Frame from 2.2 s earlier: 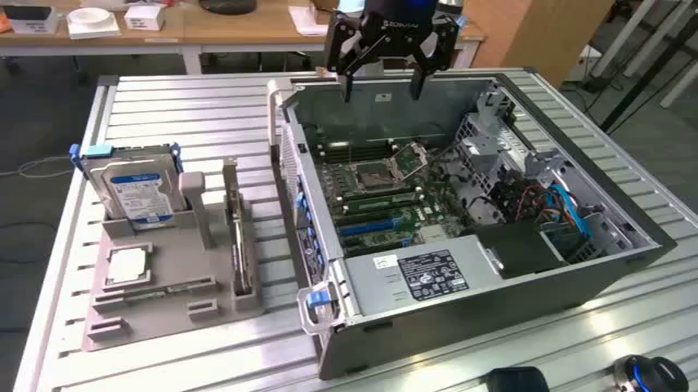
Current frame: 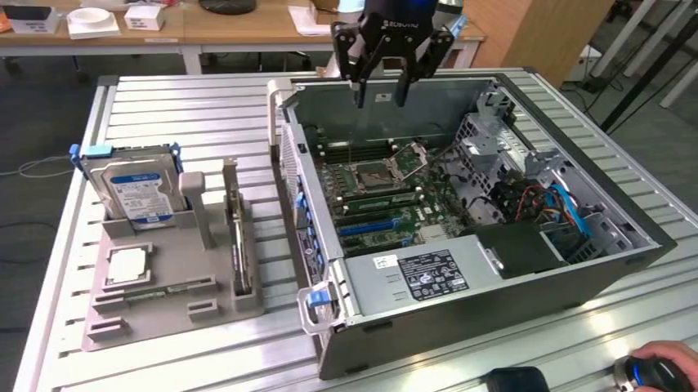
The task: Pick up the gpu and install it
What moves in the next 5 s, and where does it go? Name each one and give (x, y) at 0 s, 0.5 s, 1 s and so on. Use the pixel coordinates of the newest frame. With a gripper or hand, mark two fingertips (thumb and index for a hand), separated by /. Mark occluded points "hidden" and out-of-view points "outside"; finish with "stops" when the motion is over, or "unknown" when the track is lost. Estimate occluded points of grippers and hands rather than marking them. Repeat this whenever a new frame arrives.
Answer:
operator hand: (667, 390)/(630, 355) (667, 390)/(629, 355) (667, 390)/(629, 355) (674, 390)/(640, 354) (685, 390)/(657, 353) stops
gripper: (397, 104)/(357, 106) (389, 107)/(365, 107) (382, 107)/(371, 108) (377, 107)/(377, 107) (377, 107)/(377, 107) (377, 107)/(377, 107) (374, 108)/(373, 108) (365, 111)/(364, 111) (356, 112)/(355, 112) (350, 114)/(350, 114) (351, 117)/(350, 117)

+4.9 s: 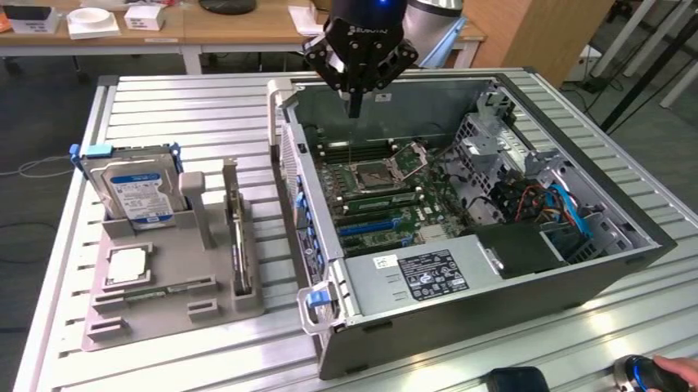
gripper: (350, 116)/(350, 116) (352, 120)/(352, 120) (351, 122)/(351, 122) (349, 124)/(349, 124) (342, 126)/(342, 126) (330, 129)/(330, 129) (318, 132)/(318, 132) (306, 136)/(306, 136) (292, 139)/(292, 139) (279, 143)/(279, 143) (259, 149)/(259, 149)

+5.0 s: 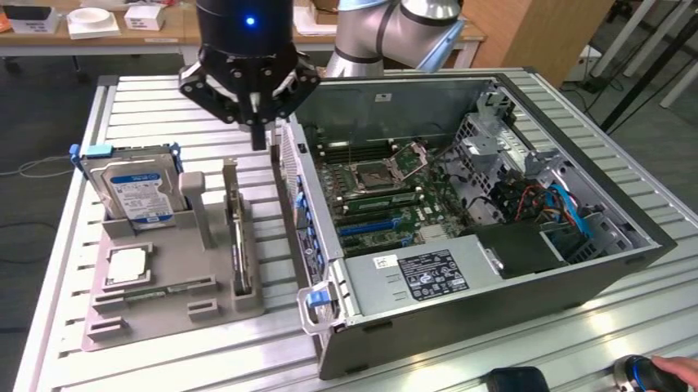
operator hand: (685, 390)/(652, 358) (685, 390)/(652, 358) (685, 390)/(654, 357) (687, 390)/(658, 355) (683, 390)/(654, 355) (679, 390)/(647, 355) (674, 390)/(641, 355) (669, 390)/(634, 355) (668, 390)/(632, 353) (668, 390)/(633, 350) (669, 390)/(635, 346)
gripper: (259, 149)/(259, 149) (245, 153)/(245, 153) (233, 157)/(233, 157) (231, 158)/(230, 158) (230, 158)/(230, 158) (226, 159)/(226, 159) (221, 160)/(221, 160) stops

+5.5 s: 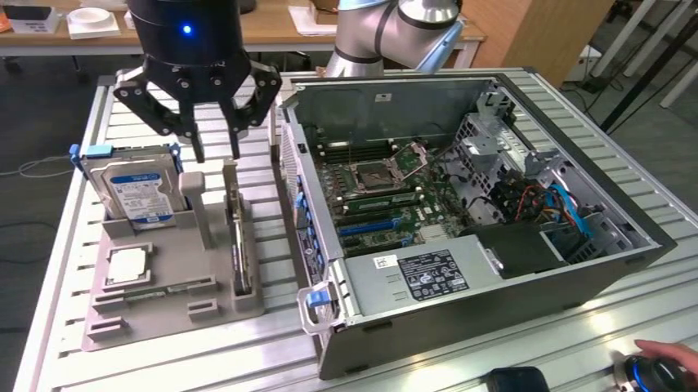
operator hand: (670, 390)/(636, 343) (670, 390)/(636, 343) (675, 390)/(642, 348) (683, 390)/(650, 355) stops
gripper: (232, 158)/(207, 161) (241, 156)/(198, 161) (248, 153)/(188, 160) (250, 152)/(186, 159) (251, 154)/(186, 162) (251, 158)/(187, 165) (251, 164)/(189, 171) (252, 170)/(190, 178) (253, 176)/(192, 184) (254, 182)/(193, 190) (254, 186)/(194, 194)

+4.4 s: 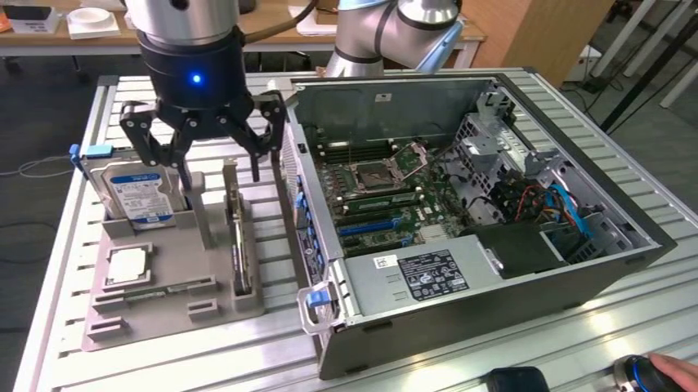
gripper: (253, 181)/(193, 189) (254, 185)/(194, 194) (254, 188)/(195, 196) (255, 191)/(196, 199) (256, 196)/(197, 205) (257, 201)/(199, 210) (257, 205)/(200, 214) (258, 210)/(202, 219) (259, 215)/(204, 224) stops

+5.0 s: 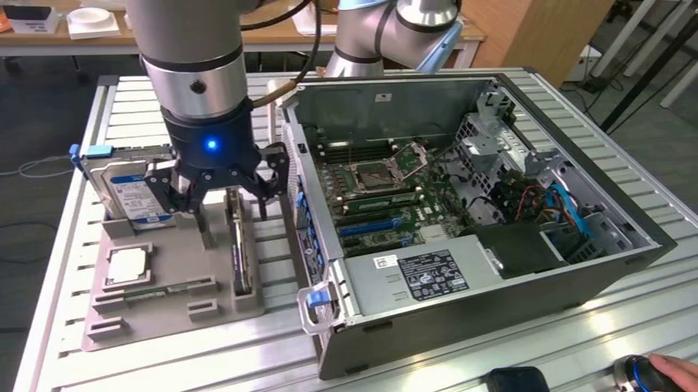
gripper: (261, 219)/(207, 228) (262, 222)/(208, 231) (263, 226)/(210, 236) (264, 230)/(211, 240) (264, 233)/(212, 243) (264, 232)/(213, 242) (265, 234)/(215, 244) (266, 236)/(216, 246) (267, 238)/(218, 248) stops

